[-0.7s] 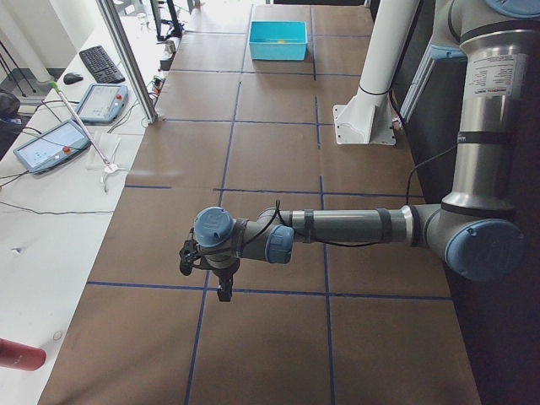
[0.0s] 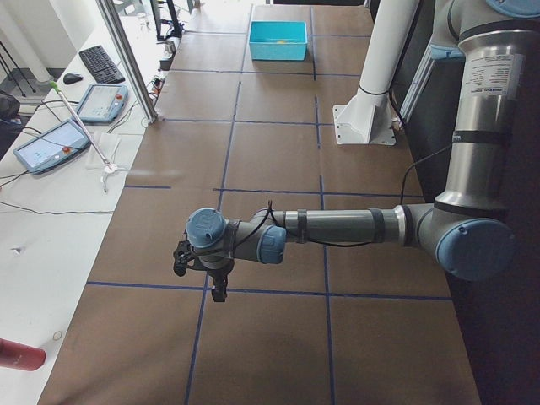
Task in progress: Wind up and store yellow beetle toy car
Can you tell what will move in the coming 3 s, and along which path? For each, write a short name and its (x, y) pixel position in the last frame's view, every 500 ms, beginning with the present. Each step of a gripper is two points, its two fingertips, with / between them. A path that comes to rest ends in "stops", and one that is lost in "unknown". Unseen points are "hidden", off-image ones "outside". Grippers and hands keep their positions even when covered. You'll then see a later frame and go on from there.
robot's left gripper: (224, 296)/(227, 267) (216, 296)/(220, 267) (205, 297)/(208, 268) stops

